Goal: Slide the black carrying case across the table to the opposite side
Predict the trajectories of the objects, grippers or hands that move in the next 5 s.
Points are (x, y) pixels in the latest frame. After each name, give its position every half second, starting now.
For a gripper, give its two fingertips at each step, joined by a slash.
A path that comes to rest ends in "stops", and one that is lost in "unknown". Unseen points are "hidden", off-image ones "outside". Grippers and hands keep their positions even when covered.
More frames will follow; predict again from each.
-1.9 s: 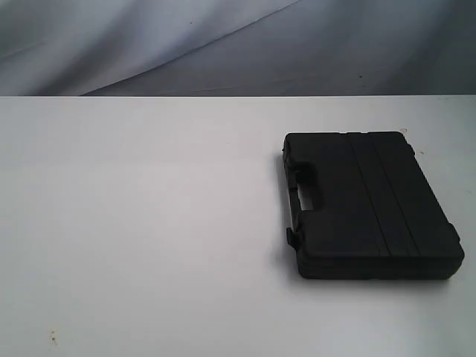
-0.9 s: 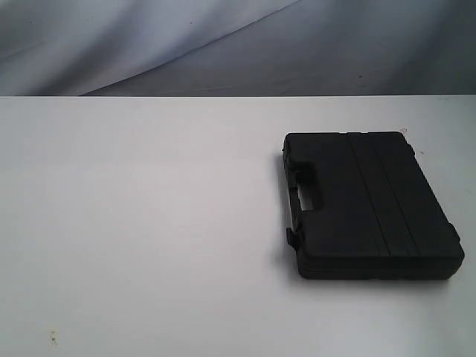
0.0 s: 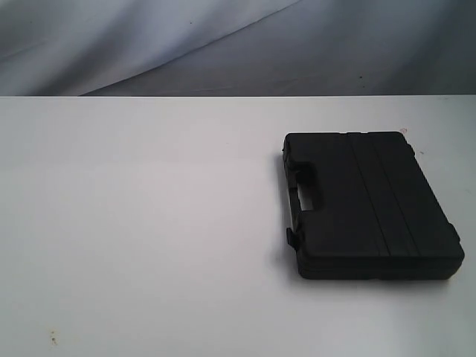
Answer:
robot's right gripper: outside outside outside outside outside outside (390, 163)/(390, 163) (313, 188)/(313, 188) (299, 180)/(299, 180) (290, 172)/(290, 172) (285, 189)/(297, 188)

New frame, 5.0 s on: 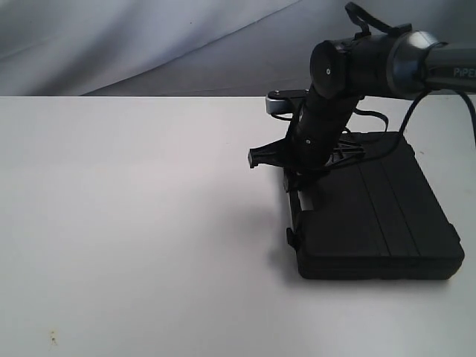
black carrying case: (370, 206) (370, 206) (368, 205) (346, 203) (297, 199) (278, 197) (274, 195) (274, 195) (274, 195) (279, 196) (279, 196)
robot's right gripper: (285, 189)/(297, 188) (283, 186)/(306, 185) (284, 203)/(295, 202) (268, 203)/(278, 203) (219, 198)/(229, 198) (200, 197)/(211, 198) (201, 192)/(212, 193) (203, 190)/(213, 191) (203, 190)/(213, 191) (199, 191)/(218, 193) (208, 179)/(228, 178)

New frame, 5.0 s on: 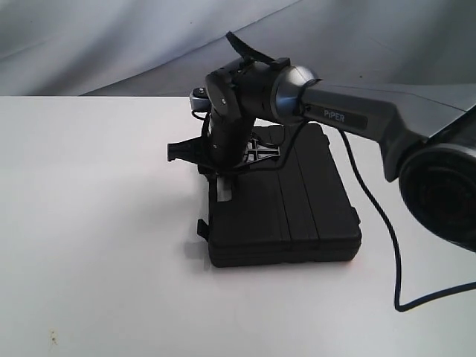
robot's right gripper: (208, 179)/(228, 178) (228, 123)/(234, 121) (207, 70)/(207, 70) (274, 16)/(274, 16) outside outside outside outside outside outside outside

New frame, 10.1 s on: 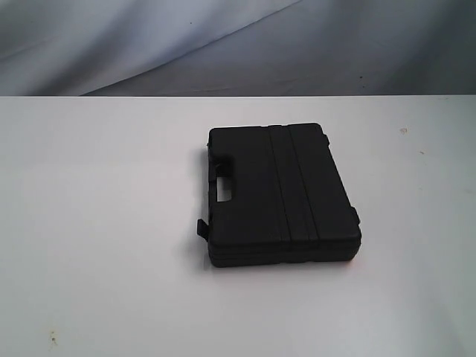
robot's left gripper: outside outside outside outside (85, 124)/(85, 124) (161, 153)/(161, 153) (205, 155)/(205, 155) (204, 175)/(216, 175) (206, 174)/(231, 172) (208, 186)/(232, 184) (206, 199)/(229, 197)

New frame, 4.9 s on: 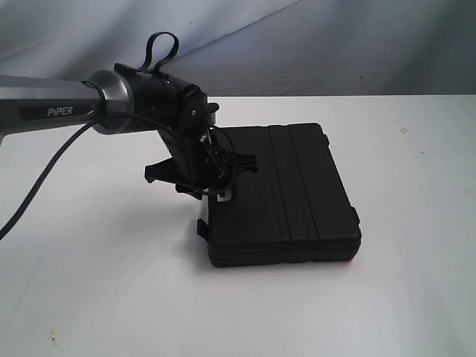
black carrying case: (279, 196) (279, 196) (266, 195) (243, 195) (213, 197) (149, 200) (110, 197) (103, 196) (86, 197) stops
robot's left gripper: (206, 198)/(230, 196) (212, 195)/(225, 193) (204, 191)/(213, 191) (183, 190)/(192, 191) (159, 189)/(168, 189) (96, 197)/(106, 197) (47, 191)/(56, 191) (45, 191)/(55, 191) (30, 198)/(40, 197) stops

